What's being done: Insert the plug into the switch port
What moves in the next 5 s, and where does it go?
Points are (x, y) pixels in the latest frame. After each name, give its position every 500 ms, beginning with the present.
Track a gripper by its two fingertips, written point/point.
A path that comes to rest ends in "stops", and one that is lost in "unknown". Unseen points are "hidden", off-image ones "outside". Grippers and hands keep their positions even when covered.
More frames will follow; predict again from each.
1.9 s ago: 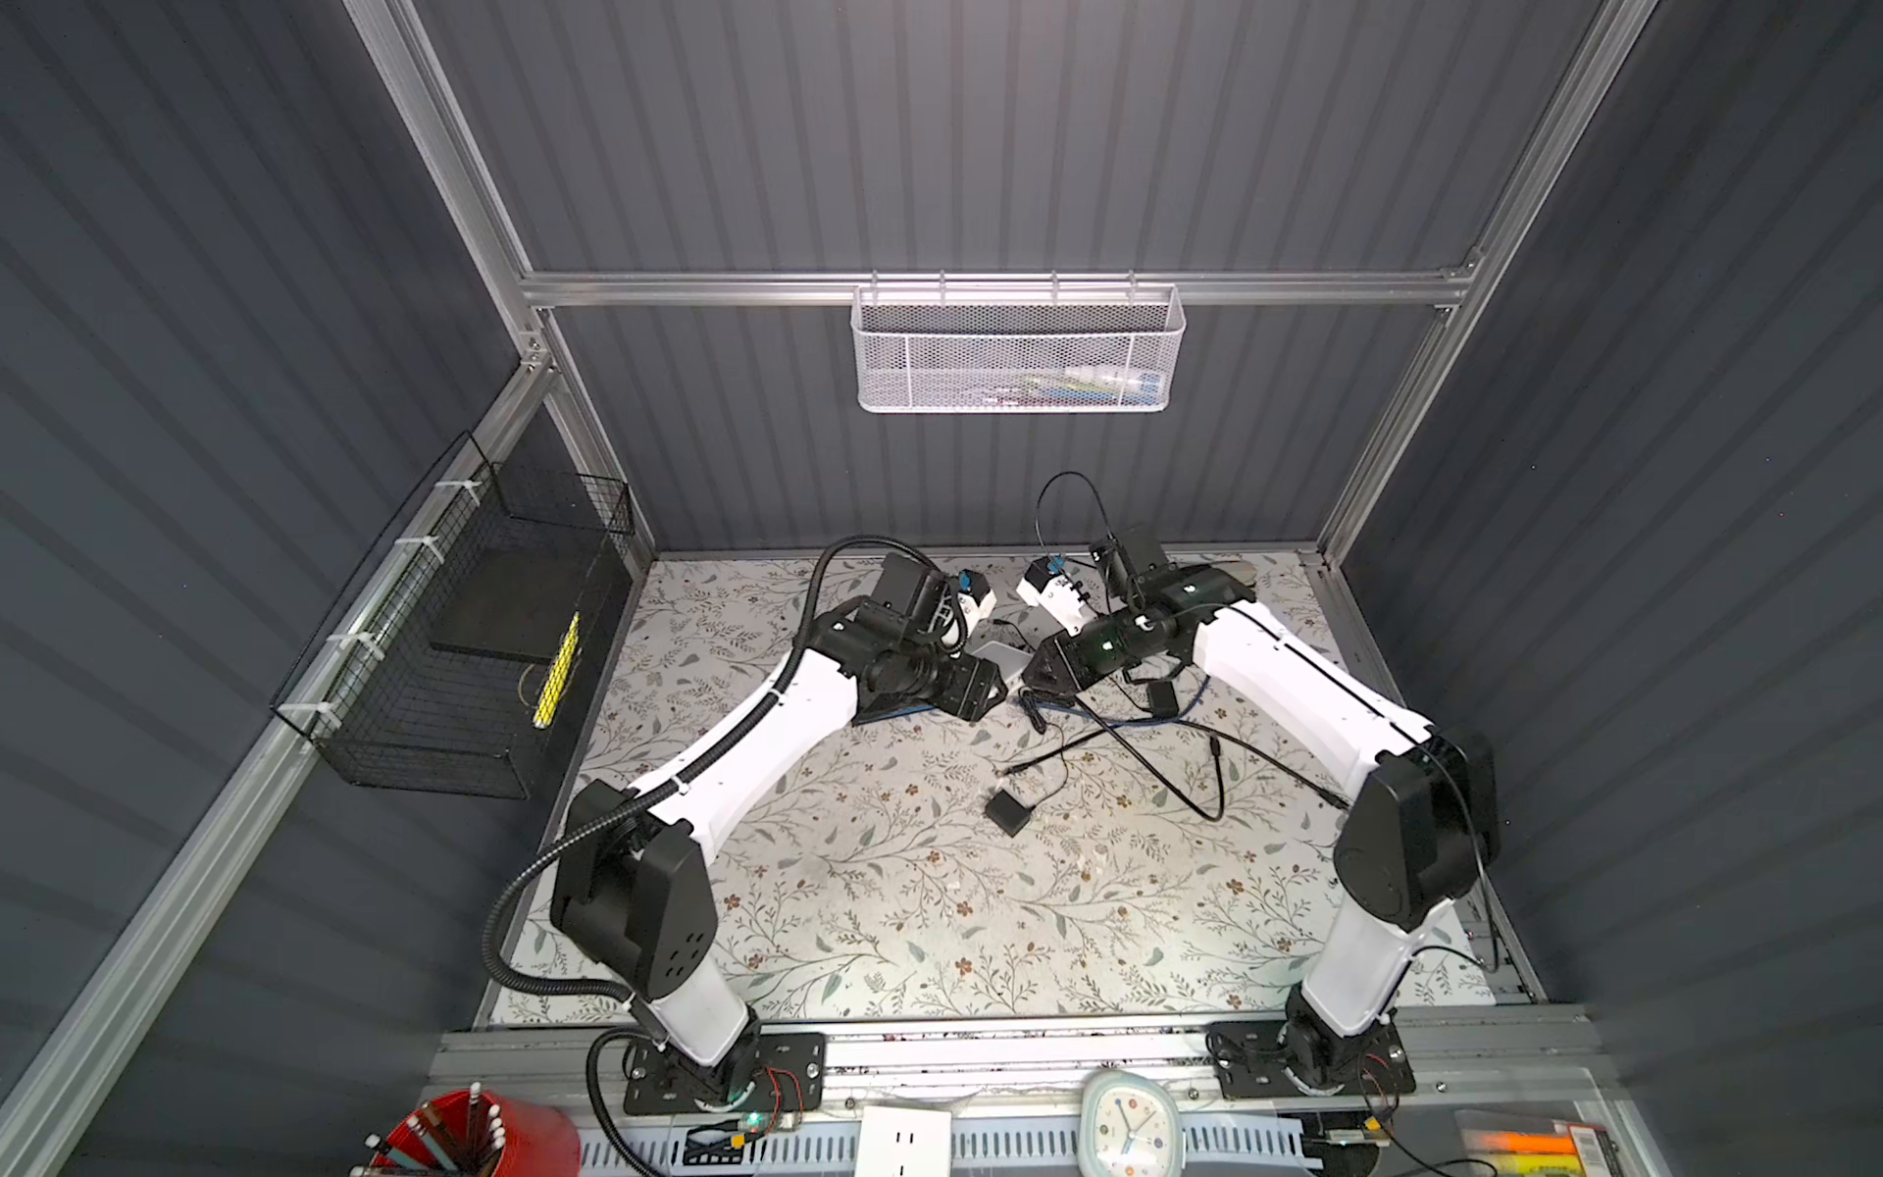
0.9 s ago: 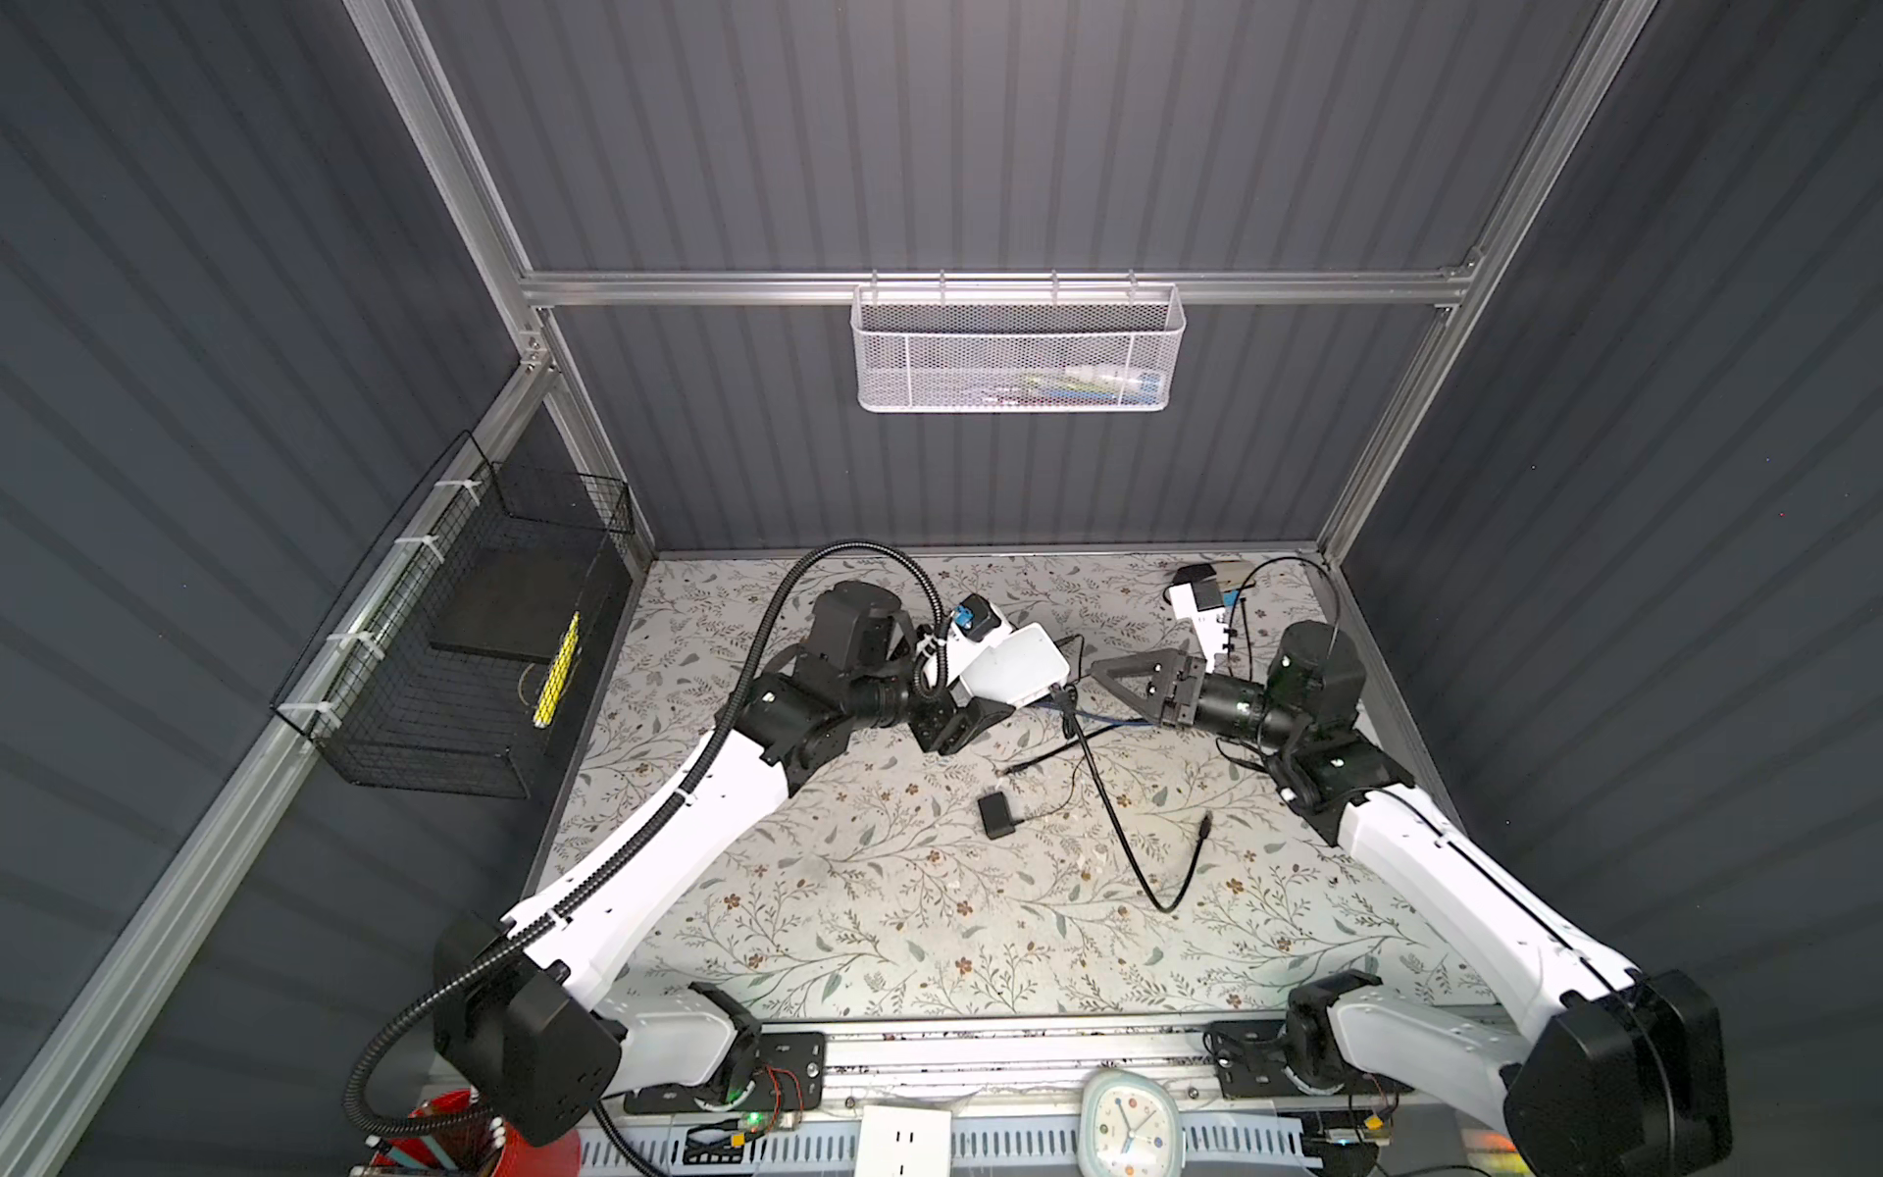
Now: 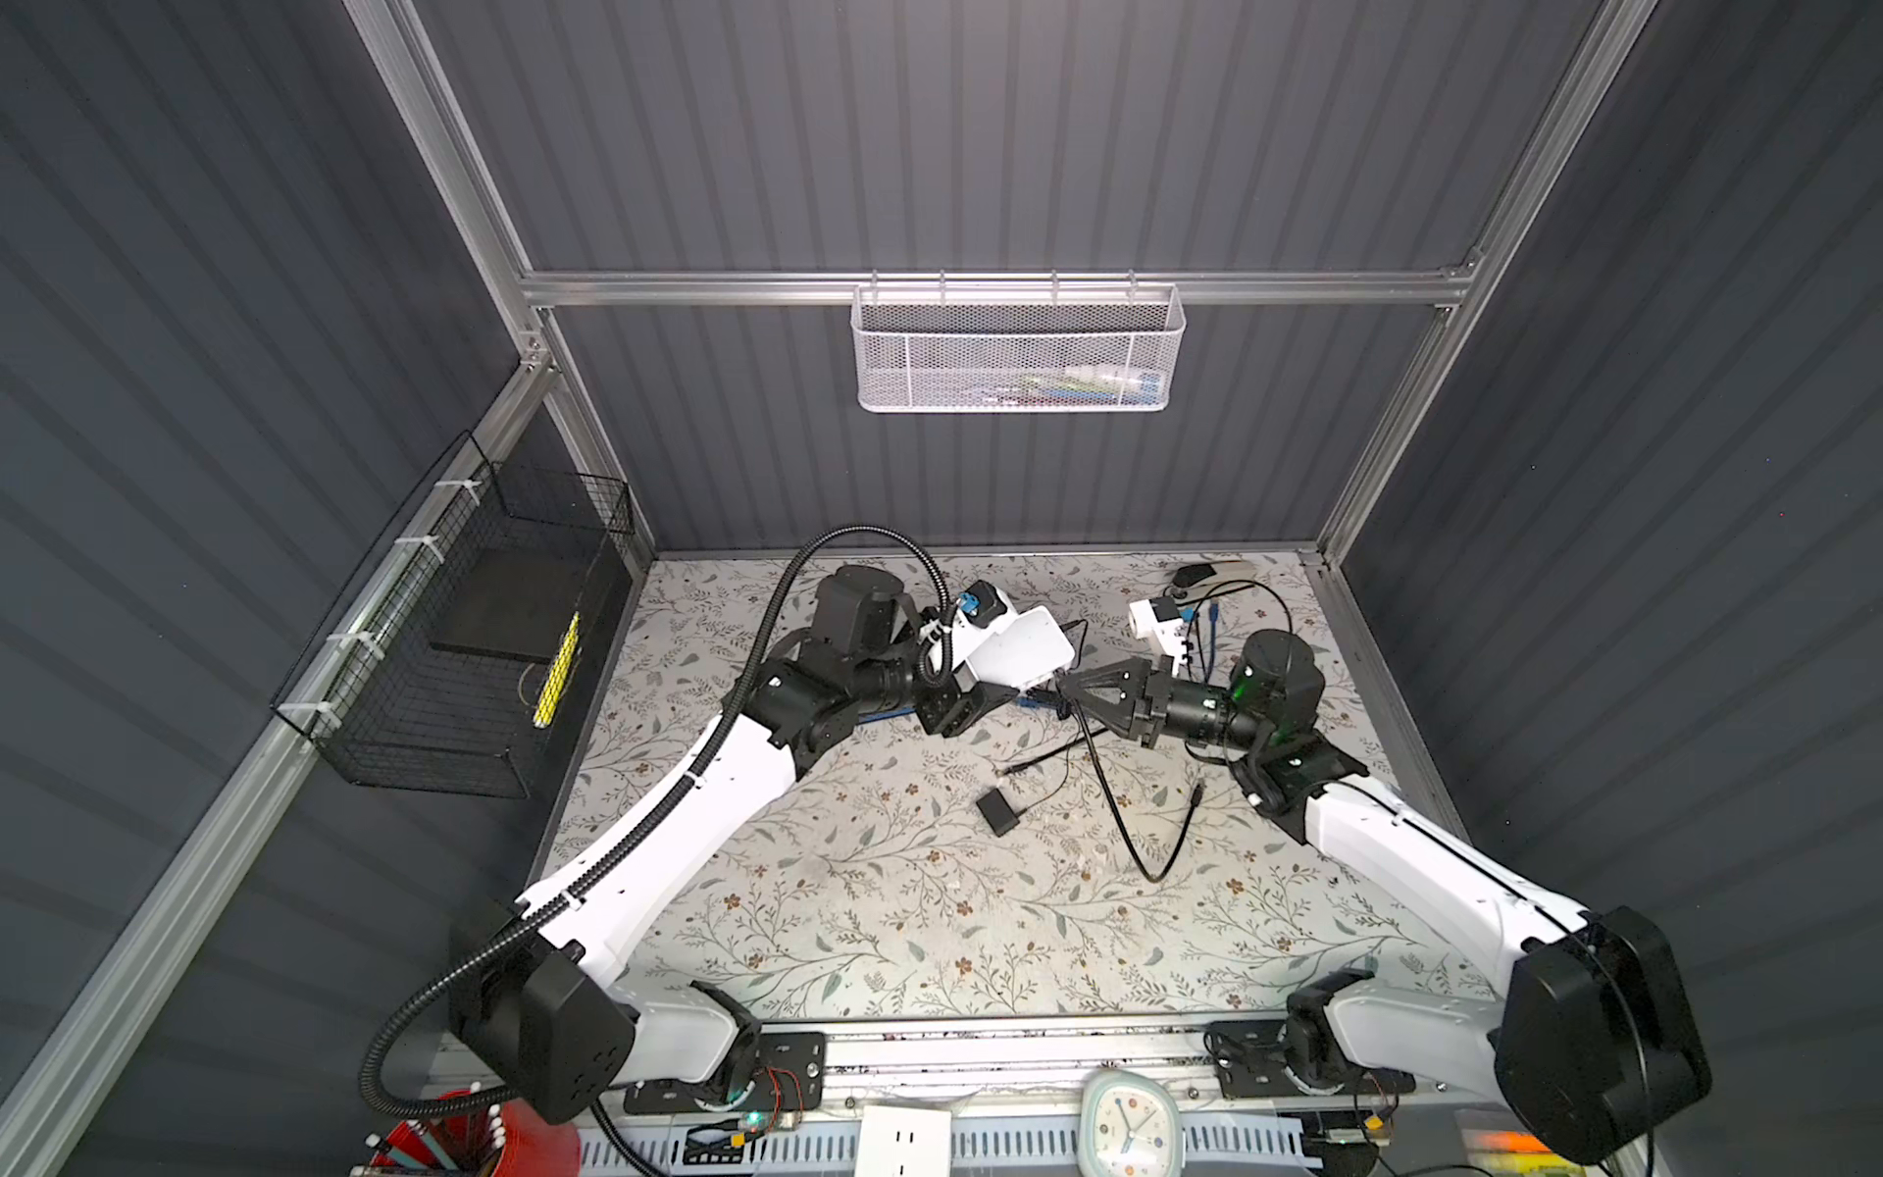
small white network switch: (1021, 650) (1017, 627) (1010, 613) (1015, 620) (1030, 639) (1015, 674) (1045, 680) (994, 744) (974, 765) (953, 786) (933, 806)
black ethernet cable: (1133, 833) (1126, 814) (1119, 792) (1131, 779) (1156, 774) (1127, 877) (1089, 865) (1121, 915) (1128, 908) (1135, 901) (1141, 895)
robot's left gripper: (985, 641)/(1014, 691) (990, 619)/(1017, 671) (984, 612)/(1016, 658) (980, 604)/(1013, 647) (999, 642)/(1031, 681) (981, 665)/(1006, 719) (1006, 652)/(1016, 722) (955, 742)/(982, 789) (897, 782)/(939, 811) (900, 816)/(943, 838) (895, 786)/(959, 818)
robot's right gripper: (1063, 687)/(1063, 690) (1060, 665)/(1060, 667) (1050, 644)/(1050, 647) (1046, 626)/(1046, 629) (1059, 631)/(1059, 658) (1123, 676)/(1142, 670) (1157, 717)/(1190, 678) (1171, 708)/(1214, 676) (1172, 725)/(1214, 700) (1193, 691)/(1250, 669) (1119, 730)/(1146, 694)

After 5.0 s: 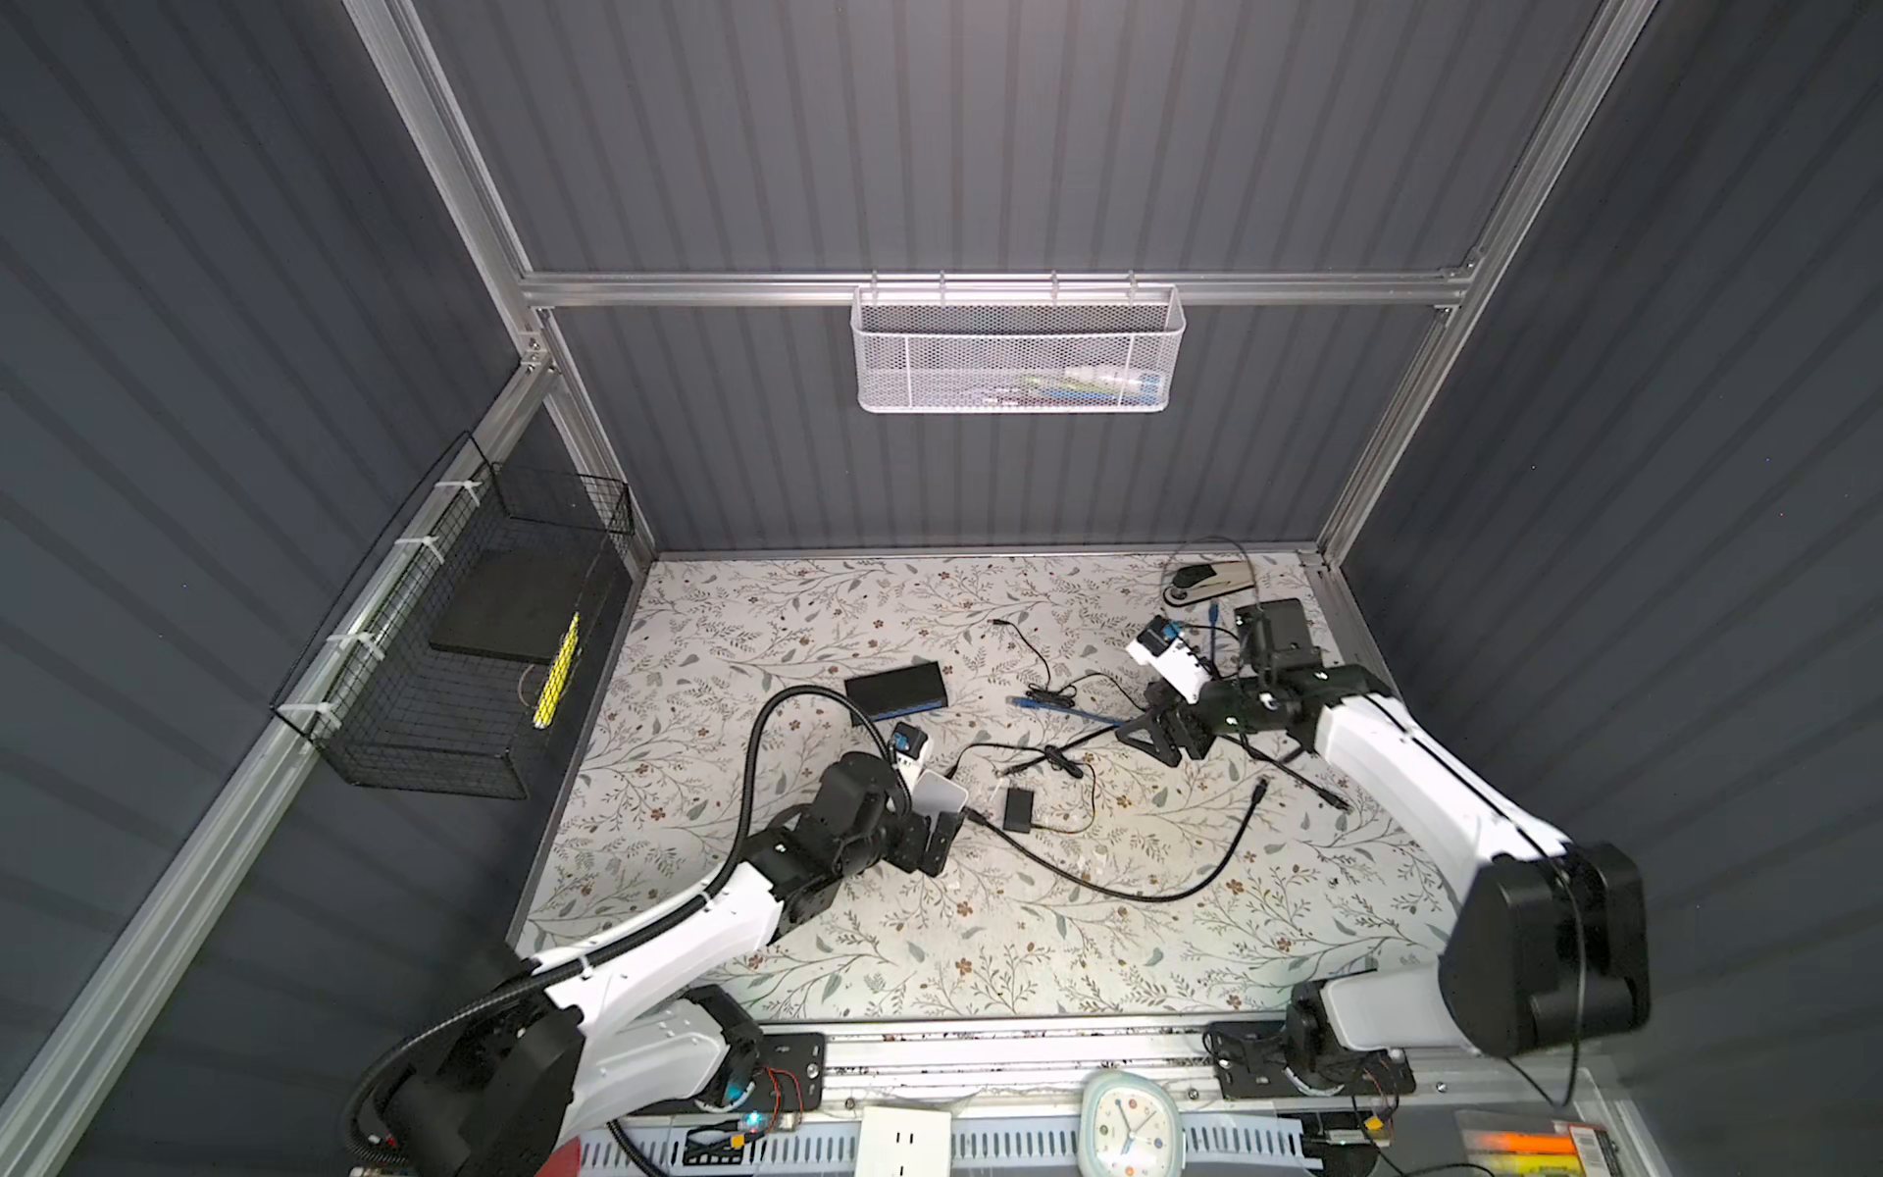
blue ethernet cable: (1148, 715) (1148, 715) (1148, 712) (1156, 697) (1171, 729) (1184, 724) (1189, 724) (1185, 723) (1158, 718) (1156, 719) (1170, 726)
robot's left gripper: (895, 786)/(959, 818) (883, 727)/(955, 744) (865, 722)/(941, 733) (904, 683)/(974, 689) (1032, 661)/(1067, 649) (1073, 655)/(1093, 639) (1084, 653)/(1092, 646) (1089, 648)/(1092, 645) (1059, 632)/(1063, 627) (1044, 661)/(1046, 655) (1042, 665)/(1054, 632)
robot's right gripper: (1119, 730)/(1146, 694) (1089, 725)/(1101, 702) (1090, 718)/(1091, 716) (1125, 696)/(1126, 694) (1153, 735)/(1154, 732) (1156, 708)/(1157, 705) (1152, 703)/(1153, 701) (1151, 702)/(1163, 682) (1116, 711)/(1167, 633) (1072, 696)/(1092, 662) (1067, 674)/(1067, 672)

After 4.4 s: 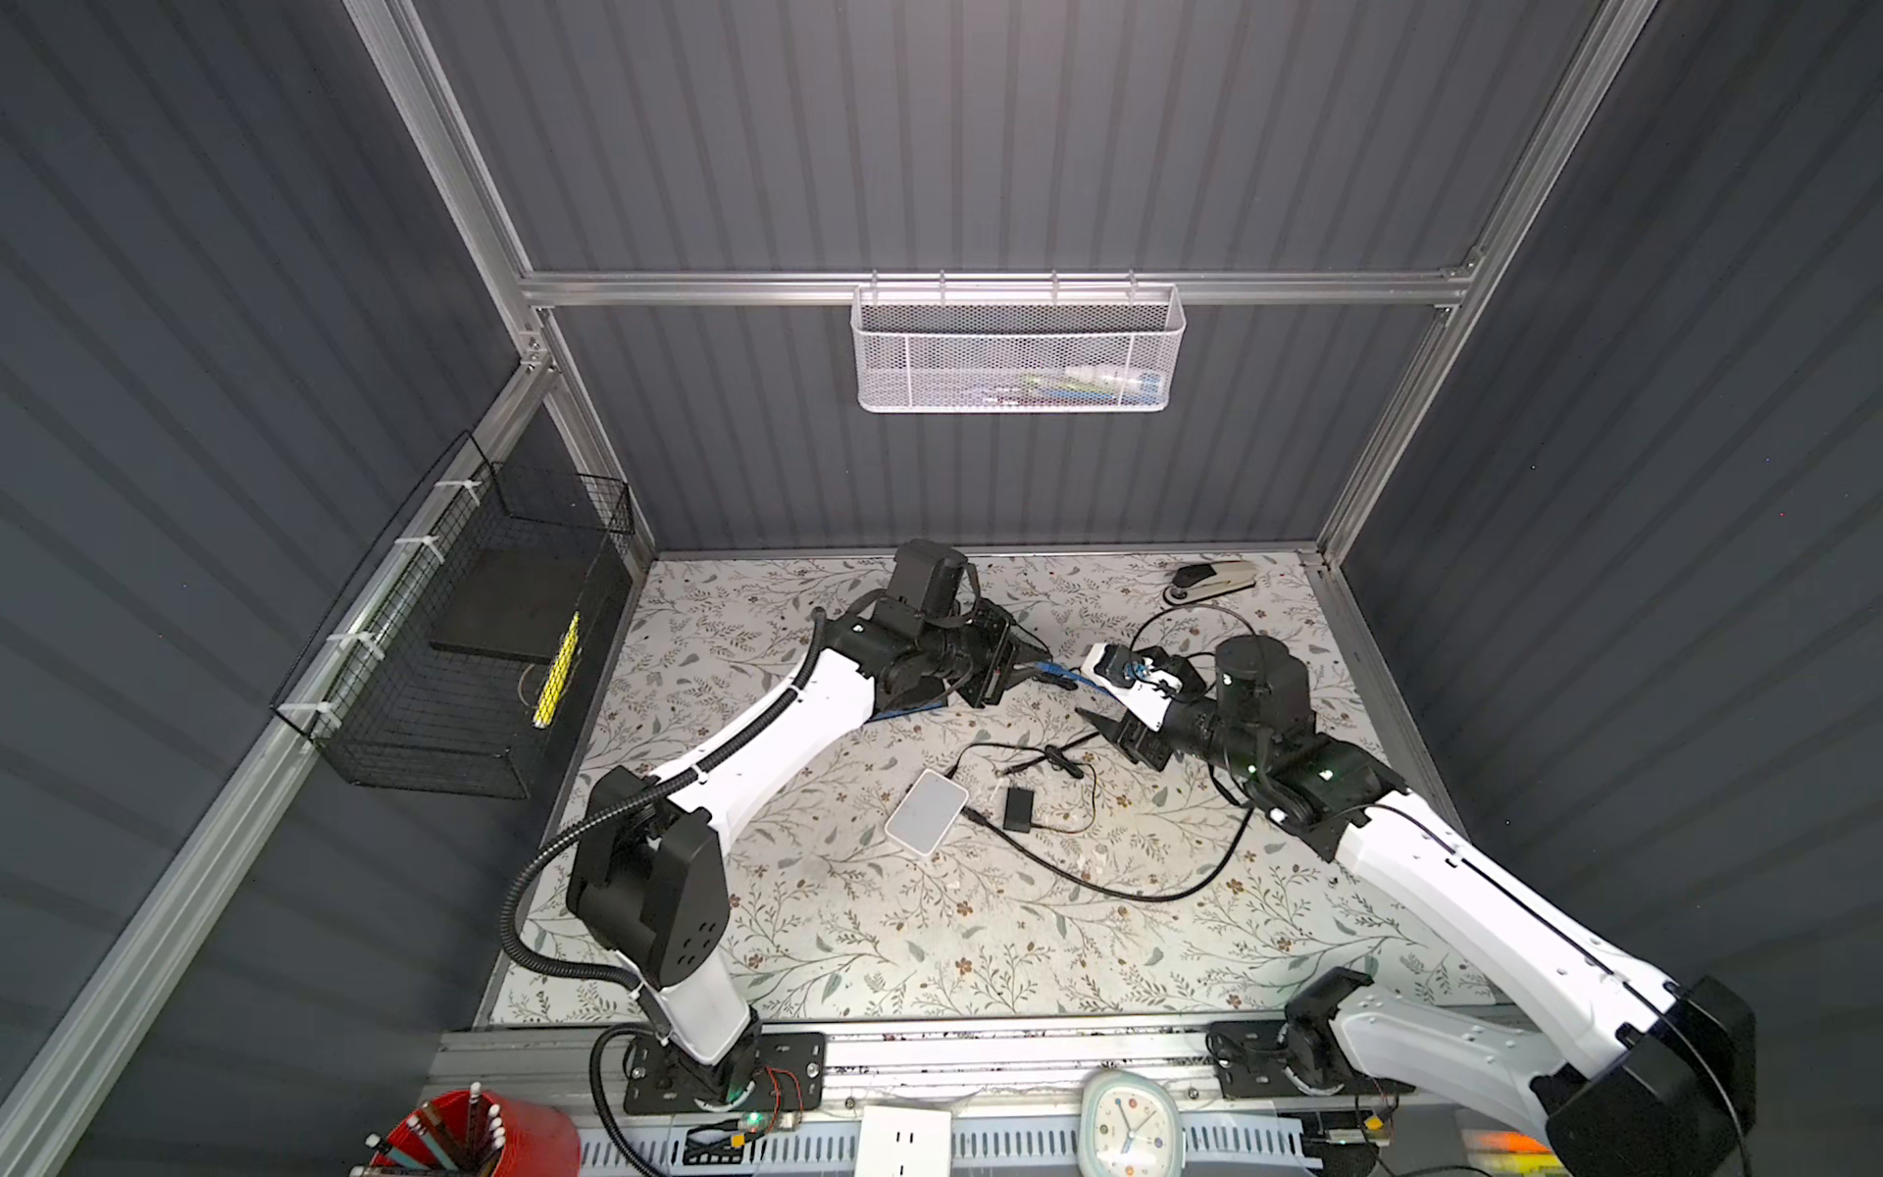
blue ethernet cable: (1153, 718) (1167, 725) (1181, 732) stops
robot's left gripper: (1045, 661)/(1047, 655) (1046, 657)/(1049, 650) (921, 605)/(980, 616) (957, 646)/(990, 724) (1006, 672)/(1041, 732) (1066, 679)/(1076, 714) (1075, 685)/(1081, 708) (1074, 684)/(1080, 704) (1076, 692)/(1078, 699) (1062, 668)/(1063, 676) (1068, 672)/(1069, 680)
robot's right gripper: (1078, 706)/(1104, 660) (1069, 673)/(1069, 672) (1093, 673)/(1094, 672) (1101, 713)/(1101, 712) (1110, 675)/(1111, 673) (1109, 677)/(1109, 675) (1109, 676)/(1109, 675) (1109, 678)/(1109, 676) (1106, 690)/(1113, 670) (1148, 708)/(1171, 636) (1113, 688)/(1112, 636)

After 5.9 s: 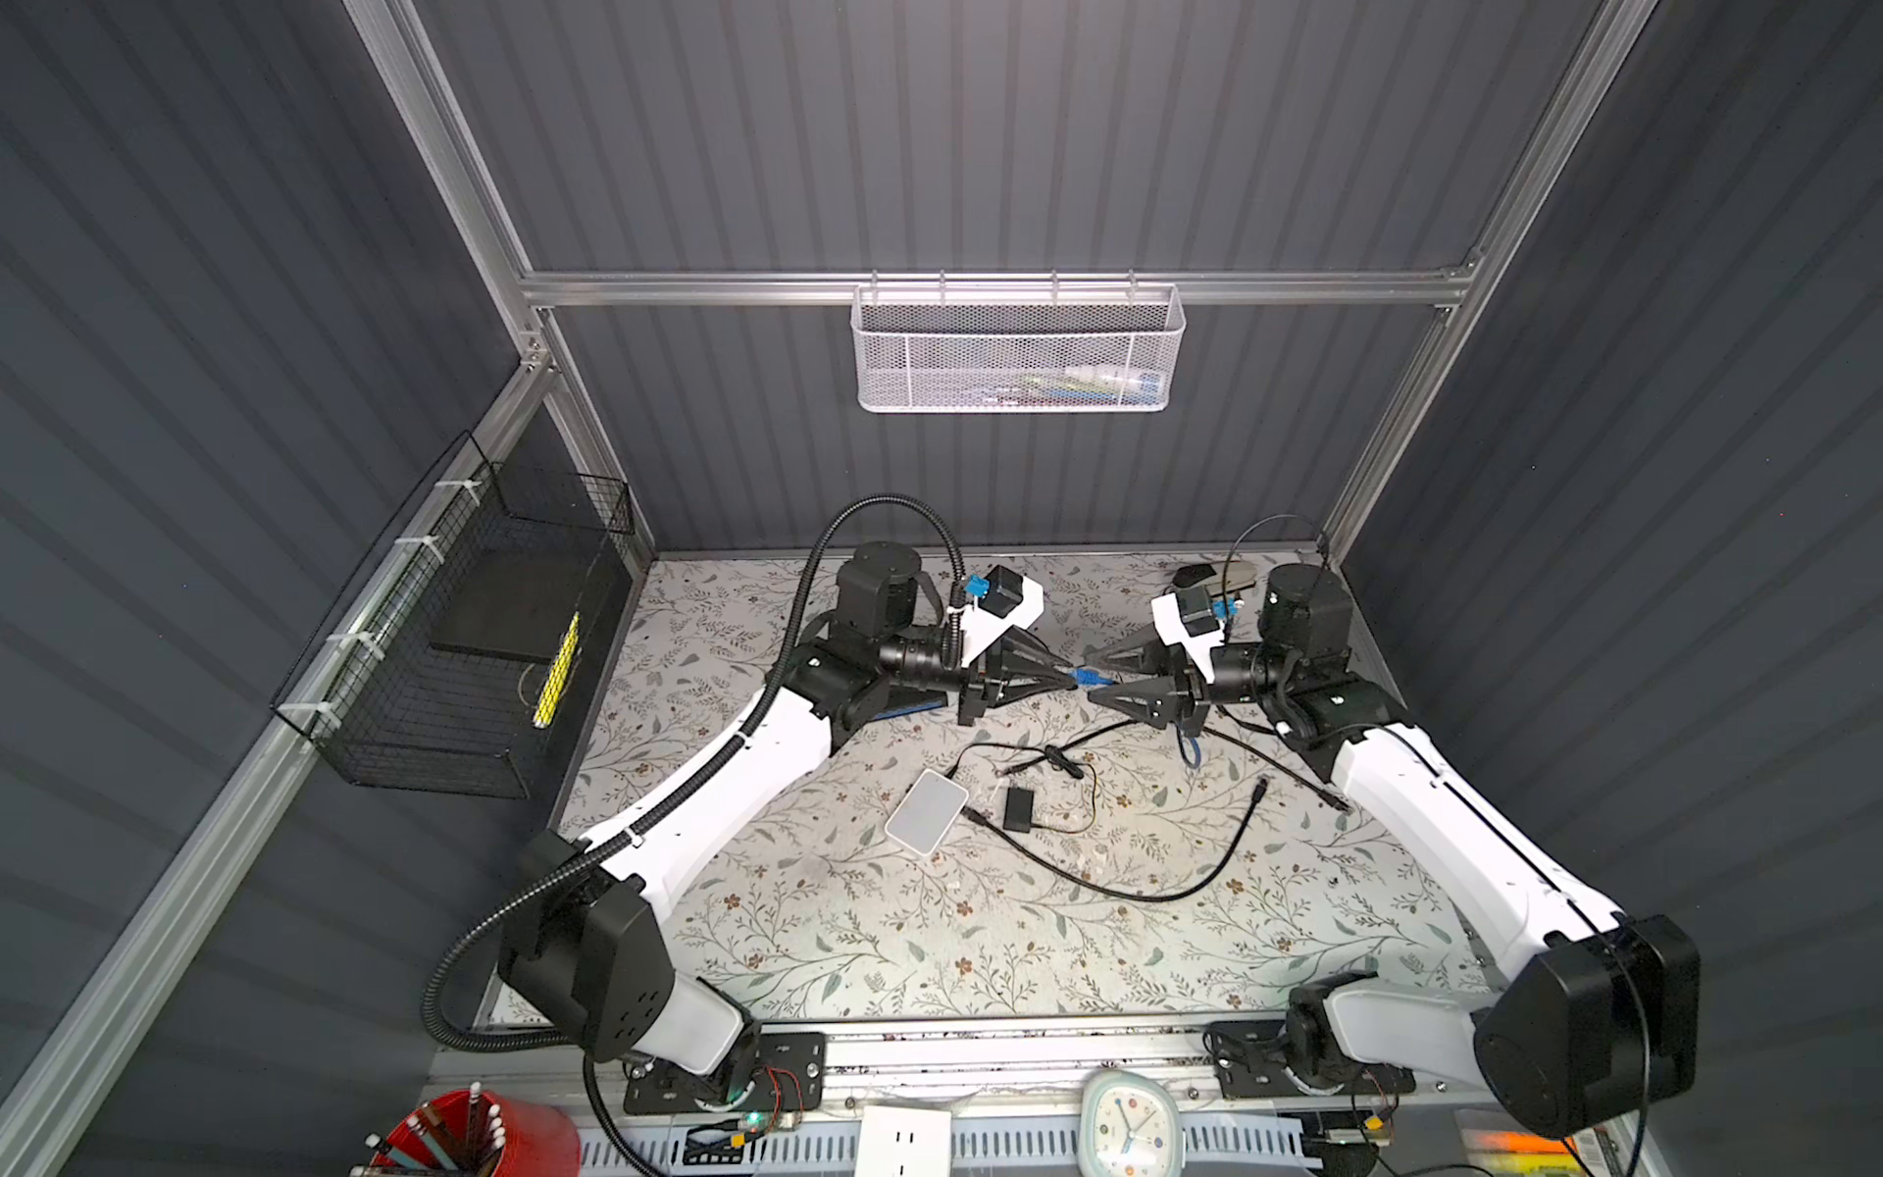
small white network switch: (927, 812) (927, 812) (927, 812) (927, 812) (927, 812) (927, 812) (927, 812) (929, 812) (950, 798) (977, 776) (979, 775)
black ethernet cable: (1141, 895) (1141, 895) (1141, 895) (1141, 895) (1141, 895) (1141, 895) (1141, 895) (1141, 895) (1158, 882) (1183, 863) (1183, 864)
blue ethernet cable: (1186, 733) (1185, 732) (1183, 730) (1184, 732) (1195, 753) (1215, 789) (1224, 802) stops
black power adapter with thin cord: (1018, 806) (1018, 806) (1018, 806) (1018, 806) (1018, 806) (1018, 806) (1018, 806) (1018, 806) (1031, 793) (1050, 774) (1050, 776)
robot's left gripper: (1070, 670)/(1070, 678) (1071, 665)/(1072, 673) (1072, 664)/(1072, 672) (1072, 664)/(1072, 678) (972, 607)/(1006, 666) (892, 757)/(950, 779) (905, 799)/(962, 843) (893, 812)/(954, 847) (916, 811)/(959, 833) (923, 802)/(981, 831) (933, 785)/(986, 817)
robot's right gripper: (1086, 700)/(1083, 668) (1083, 695)/(1081, 673) (1079, 694)/(1077, 672) (1078, 687)/(1078, 680) (1098, 688)/(1099, 682) (1124, 731)/(1126, 724) (1120, 730)/(1122, 724) (1117, 732)/(1119, 726) (1119, 729)/(1120, 723) (1126, 737)/(1127, 730) (1123, 746)/(1124, 740)

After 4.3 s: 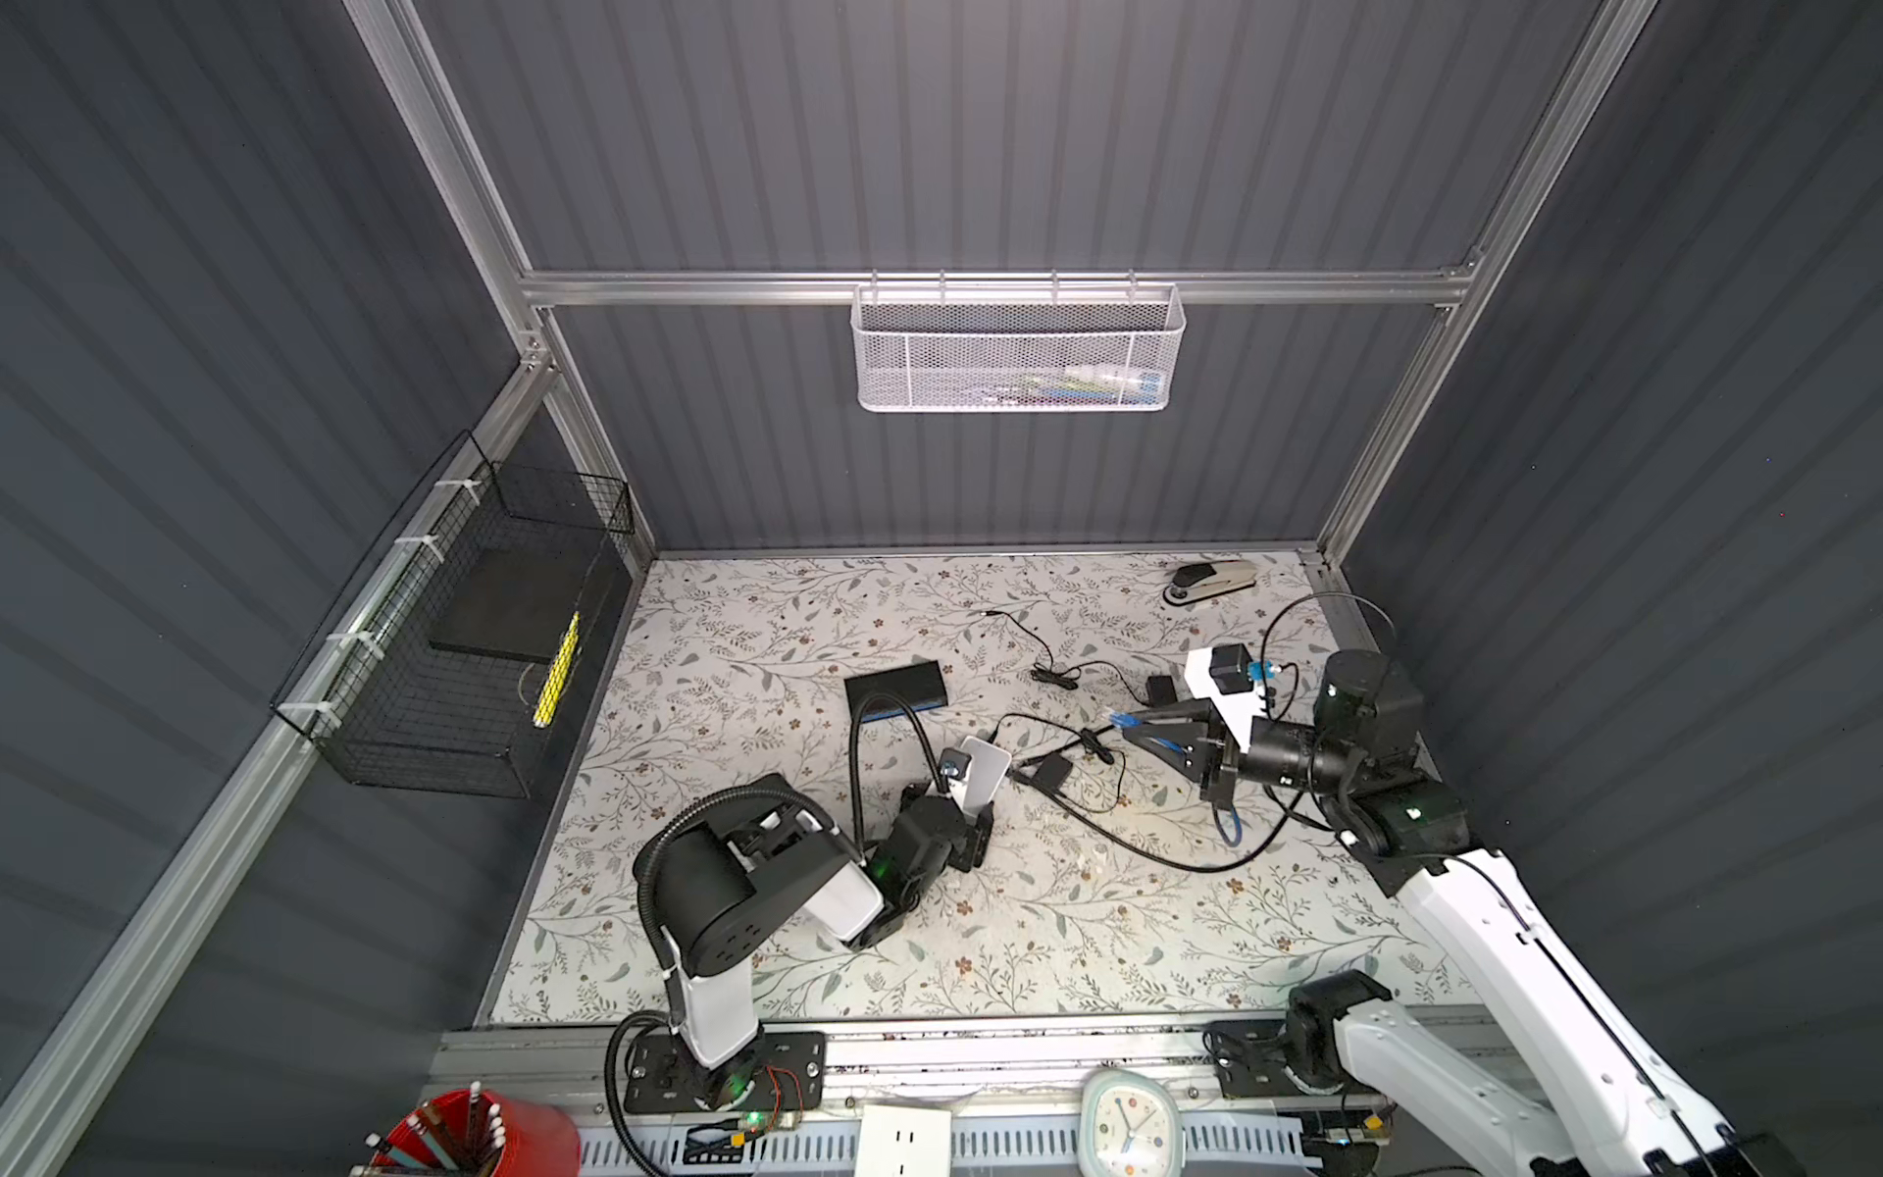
blue ethernet cable: (1224, 806) (1224, 811) (1224, 815) (1221, 818) (1221, 818) (1215, 852) (1197, 871) (1182, 885) stops
robot's right gripper: (1124, 732)/(1126, 726) (1123, 740)/(1124, 734) (1123, 747)/(1125, 741) (1124, 746)/(1126, 740) (1127, 745)/(1128, 739) (1082, 814)/(1084, 809) (1046, 834)/(1049, 830) (1030, 821)/(1033, 817) (1021, 822)/(1023, 818) stops

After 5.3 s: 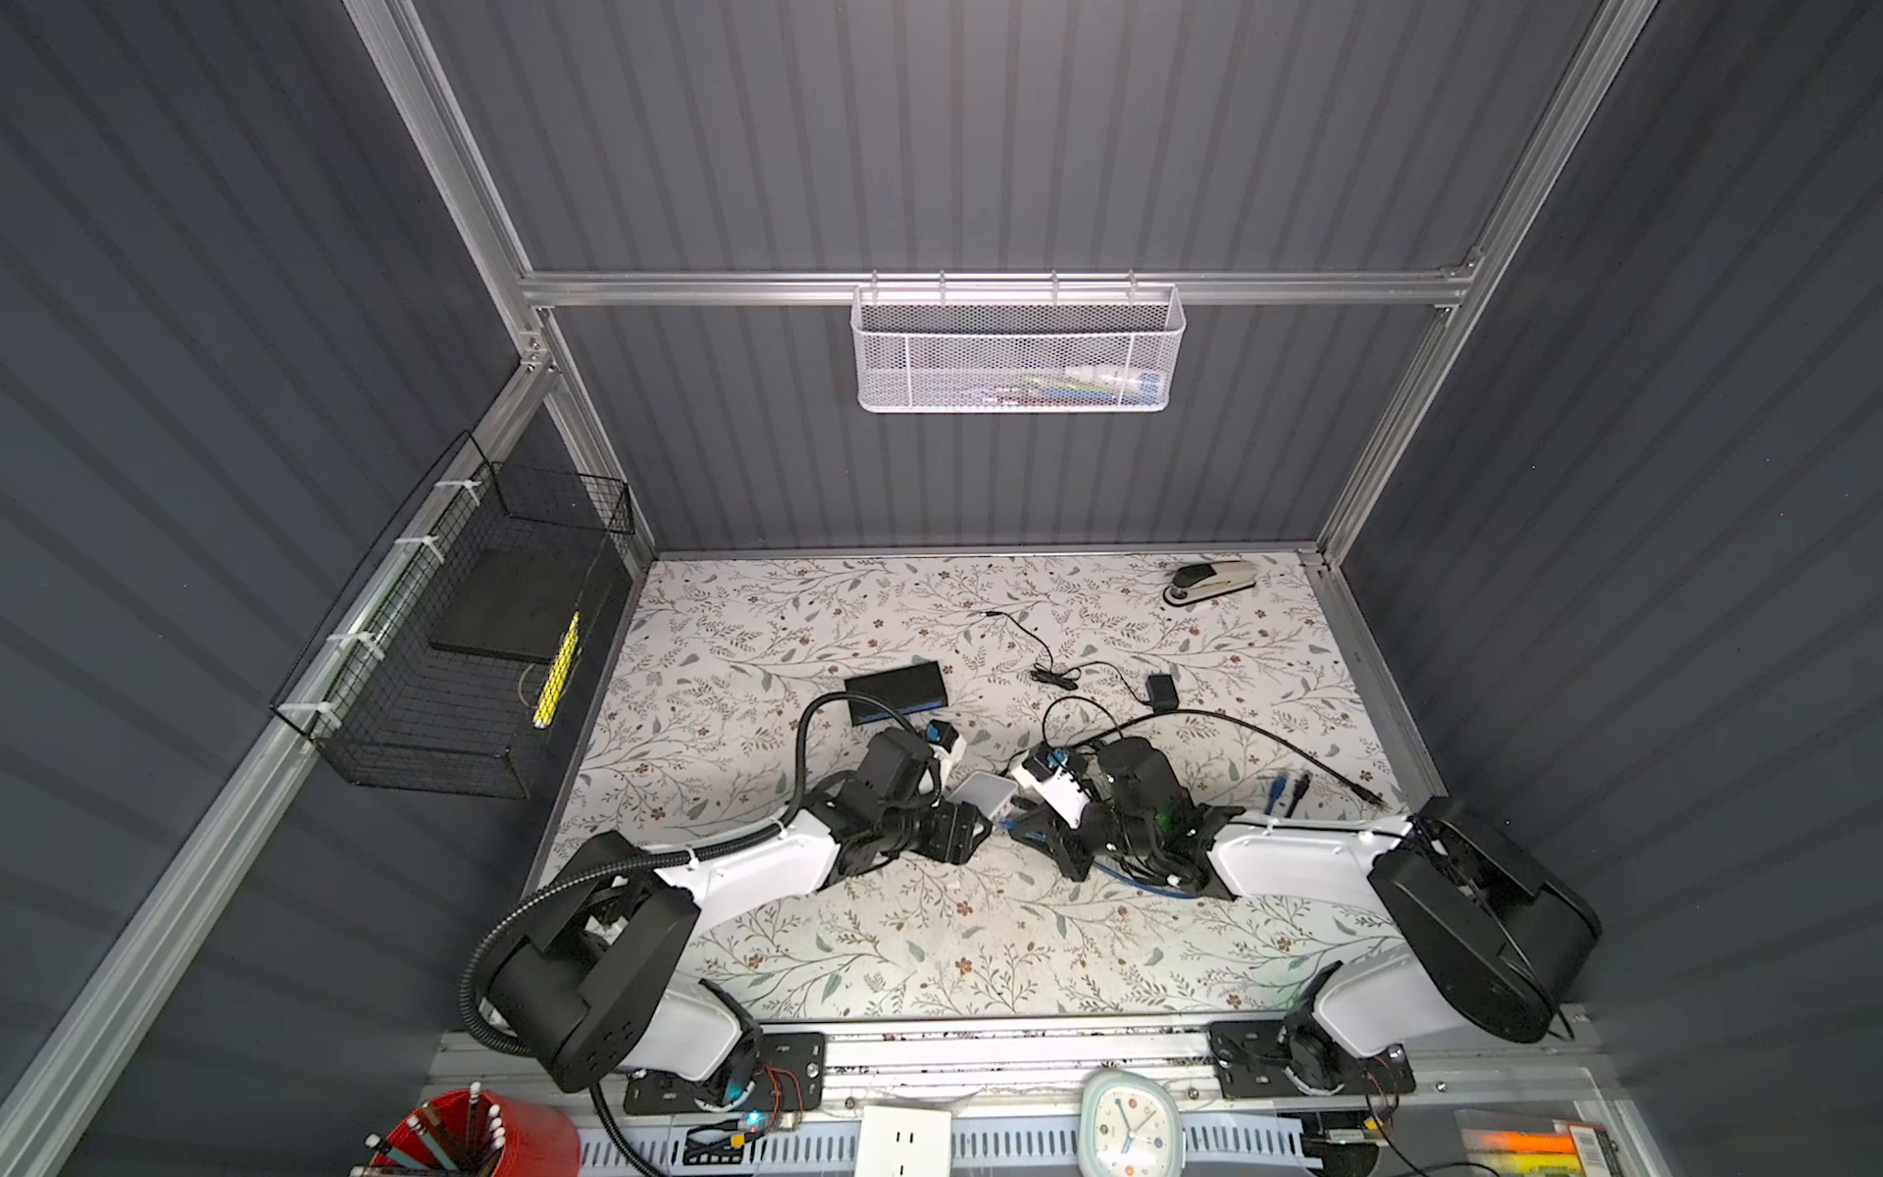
small white network switch: (980, 800) (977, 800) (979, 796) (974, 794) (973, 796) (971, 799) (968, 803) (960, 812) (953, 818) (951, 822) (943, 829)
blue ethernet cable: (1168, 886) (1165, 883) (1165, 881) (1159, 874) (1155, 871) (1153, 873) (1151, 874) (1144, 876) (1139, 878) stops
robot's left gripper: (946, 816)/(988, 830) (944, 815)/(985, 831) (947, 820)/(988, 835) (947, 826)/(987, 840) (943, 822)/(985, 836) (939, 814)/(981, 824) (932, 801)/(988, 821) (887, 804)/(952, 811) (932, 811)/(966, 796) (936, 813)/(952, 805) (924, 810)/(941, 801)
robot's right gripper: (1012, 827)/(1015, 823) (1006, 823)/(1009, 819) (1002, 826)/(1004, 822) (1000, 827)/(1002, 822) (993, 823)/(995, 818) (985, 811)/(987, 807) (989, 828)/(991, 823) (989, 832)/(991, 828) (990, 838)/(992, 833) (988, 849)/(990, 844) (973, 846)/(975, 841)

